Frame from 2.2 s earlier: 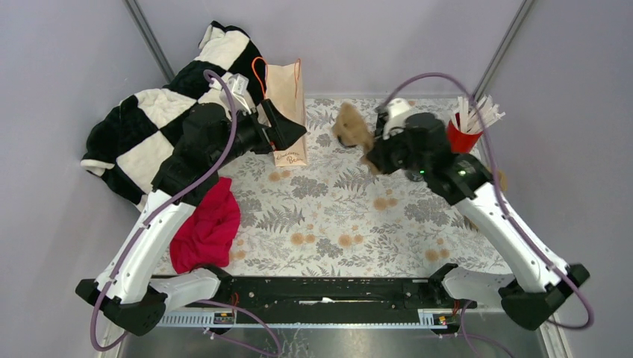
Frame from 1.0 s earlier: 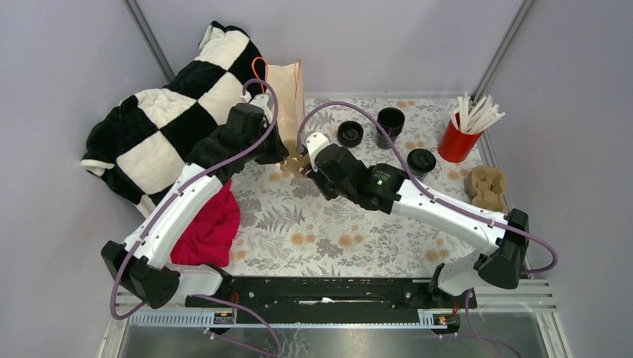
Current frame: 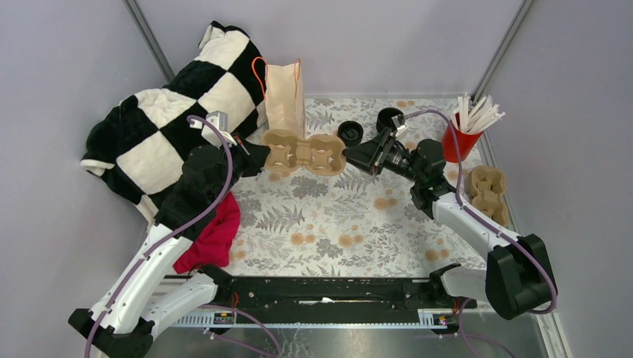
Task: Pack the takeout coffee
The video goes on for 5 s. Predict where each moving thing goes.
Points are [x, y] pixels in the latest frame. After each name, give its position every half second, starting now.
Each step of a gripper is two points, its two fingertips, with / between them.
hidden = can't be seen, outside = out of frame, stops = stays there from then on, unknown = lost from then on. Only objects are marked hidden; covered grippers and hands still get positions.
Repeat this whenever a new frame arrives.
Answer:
paper bag with orange handles: [286, 113] [286, 113] [286, 113] [286, 113] [286, 113] [284, 119] [286, 178] [298, 190] [310, 196] [320, 195] [311, 206]
cardboard cup carrier: [304, 153] [304, 151] [319, 159] [353, 166] [367, 167] [386, 154] [396, 138] [377, 160] [355, 188] [351, 183] [343, 193]
robot's left gripper: [268, 147]/[268, 147] [269, 147]/[269, 147] [249, 140]/[276, 131] [239, 101]/[267, 91] [252, 72]/[261, 69] [263, 72]/[263, 72] [294, 136]/[294, 136] [314, 162]/[314, 162] [318, 161]/[318, 161] [331, 160]/[331, 160] [333, 157]/[333, 157]
robot's right gripper: [343, 151]/[344, 156] [342, 150]/[341, 152] [349, 159]/[349, 159] [389, 163]/[389, 163] [394, 169]/[394, 169] [414, 155]/[414, 155] [437, 141]/[437, 141] [397, 169]/[397, 169] [386, 181]/[386, 181] [380, 173]/[380, 173] [372, 178]/[372, 178]

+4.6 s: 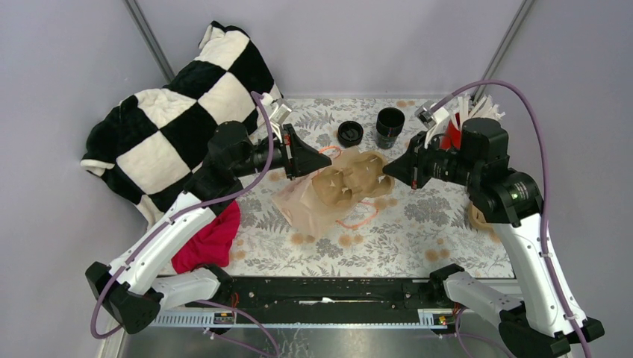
paper bag with orange handles: [322, 194] [307, 210] [319, 199] [323, 202] [313, 206] [302, 204] [310, 205] [330, 203] [321, 194] stops
cardboard cup carrier: [352, 179] [340, 198] [341, 192] [334, 201] [325, 201] [318, 193] [332, 192] [345, 190] [331, 178] [320, 172] [318, 174]
robot's left gripper: [332, 160]/[332, 160] [335, 157]/[335, 157] [343, 159]/[343, 159] [329, 158]/[329, 158] [310, 160]/[310, 160] [302, 160]/[302, 160] [315, 162]/[315, 162] [345, 151]/[345, 151] [290, 153]/[304, 145] [242, 172]/[268, 164] [274, 154]/[286, 150]
robot's right gripper: [384, 168]/[384, 168] [355, 188]/[355, 188] [355, 182]/[355, 182] [349, 189]/[349, 189] [330, 189]/[330, 189] [320, 183]/[320, 183] [330, 180]/[330, 180] [360, 182]/[360, 182] [343, 169]/[343, 169] [330, 151]/[330, 151] [323, 159]/[323, 159]

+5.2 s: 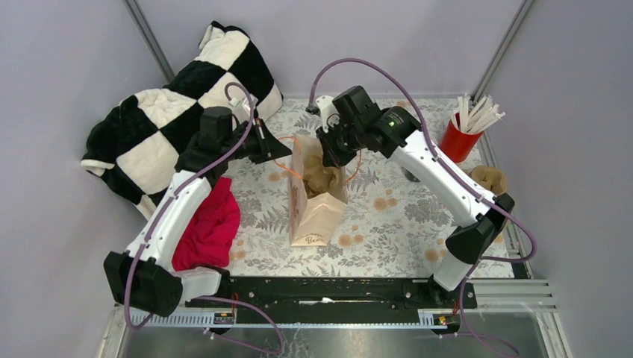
paper bag with orange handles: [318, 192] [314, 195] [303, 205] [300, 204] [307, 201] [313, 199] [322, 197] [336, 197] [344, 196] [342, 192] [339, 191]
cardboard cup carrier: [319, 178] [318, 187] [306, 197] [302, 194] [307, 192] [311, 190] [319, 190] [333, 192] [342, 191] [339, 186] [335, 185]
robot's left gripper: [291, 150]/[291, 150] [323, 134]/[323, 134] [314, 145]/[314, 145] [310, 144]/[310, 144] [307, 147]/[307, 147] [300, 147]/[302, 145] [288, 165]/[297, 160] [295, 158]/[303, 155] [304, 157]/[306, 156] [307, 153]/[307, 152] [299, 117]/[299, 117]
robot's right gripper: [324, 164]/[324, 164] [321, 182]/[321, 182] [309, 191]/[309, 191] [303, 180]/[315, 169] [318, 150]/[347, 135] [335, 143]/[368, 134] [322, 173]/[350, 162] [335, 171]/[363, 160] [350, 168]/[381, 161] [354, 161]/[362, 160] [365, 121]/[365, 121]

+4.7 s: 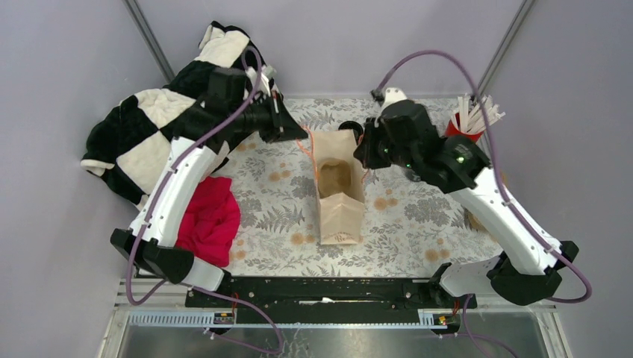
paper bag with orange handles: [339, 187] [338, 194] [337, 177] [340, 163] [345, 191] [340, 173] [335, 155] [333, 159] [333, 174] [331, 174] [329, 177]
cardboard cup carrier: [335, 180] [335, 189] [335, 176] [341, 166] [347, 192] [342, 174] [337, 156] [333, 163] [331, 181] stops
robot's left gripper: [306, 134]/[306, 134] [299, 119]/[299, 119] [306, 141]/[306, 141] [299, 143]/[299, 143] [298, 117]/[298, 117] [293, 122]/[293, 122] [293, 110]/[293, 110] [296, 137]/[296, 137] [252, 116]/[279, 107] [291, 95]/[317, 94] [310, 123]/[322, 124]
robot's right gripper: [355, 152]/[355, 152] [362, 129]/[362, 129] [353, 143]/[353, 143] [361, 146]/[361, 146] [349, 131]/[349, 131] [347, 142]/[347, 142] [345, 119]/[345, 119] [338, 135]/[338, 135] [332, 138]/[332, 138] [330, 141]/[330, 141] [328, 142]/[328, 142]

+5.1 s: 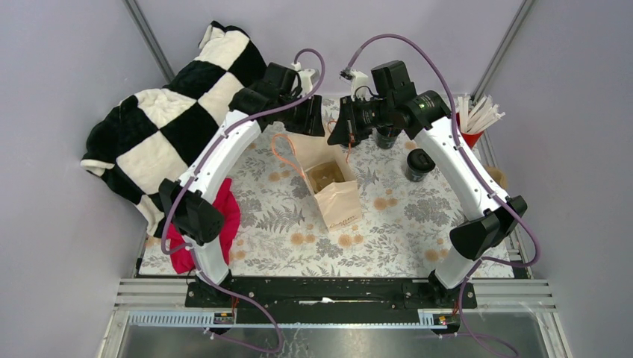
black coffee cup with lid: [419, 164] [419, 164] [419, 164] [419, 164] [419, 164] [419, 164] [419, 164] [419, 164] [419, 164] [416, 155] [405, 144]
robot's left gripper: [310, 130]/[323, 132] [313, 128]/[320, 130] [314, 129]/[314, 129] [300, 136]/[300, 136] [296, 141]/[296, 141] [295, 141]/[295, 141] [295, 140]/[295, 140] [295, 140]/[295, 140] [294, 141]/[294, 141] [287, 138]/[292, 139] [285, 143]/[291, 144]
robot's right gripper: [328, 142]/[328, 142] [328, 142]/[328, 142] [327, 138]/[347, 134] [425, 109]/[460, 118] [412, 152]/[440, 157] [412, 151]/[439, 153] [411, 156]/[436, 158] [411, 157]/[435, 159] [412, 157]/[434, 159] [409, 145]/[432, 150] [405, 134]/[427, 141]

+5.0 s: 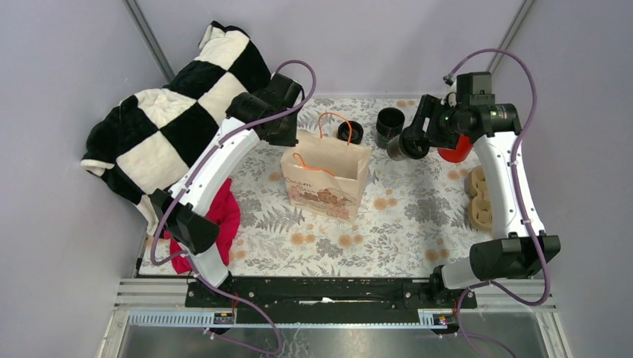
paper bag with orange handles: [325, 176] [325, 173] [324, 169] [319, 170] [314, 172] [315, 174] [315, 176] [317, 176] [317, 178] [303, 181] [300, 187]
cardboard cup carrier: hidden hidden [322, 177] hidden hidden hidden [313, 182] [314, 181] [313, 183] [302, 183] [299, 185]
black coffee cup with lid: [408, 145] [362, 121] [334, 144] hidden hidden hidden hidden hidden hidden hidden [285, 178]
robot's left gripper: [285, 143]/[291, 143] [291, 143]/[291, 143] [292, 141]/[292, 141] [298, 139]/[298, 139] [303, 141]/[303, 141] [298, 147]/[298, 147] [298, 151]/[298, 151] [298, 152]/[298, 152] [294, 158]/[294, 158] [277, 177]/[277, 177] [266, 188]/[266, 188]
robot's right gripper: [405, 136]/[427, 143] [370, 112]/[389, 110] [331, 142]/[350, 132] [327, 176]/[347, 158] [318, 193]/[337, 172] [313, 192]/[331, 174] [315, 198]/[331, 178] [317, 192]/[334, 173] [313, 193]/[328, 174] [306, 193]/[320, 175] [306, 193]/[316, 171]

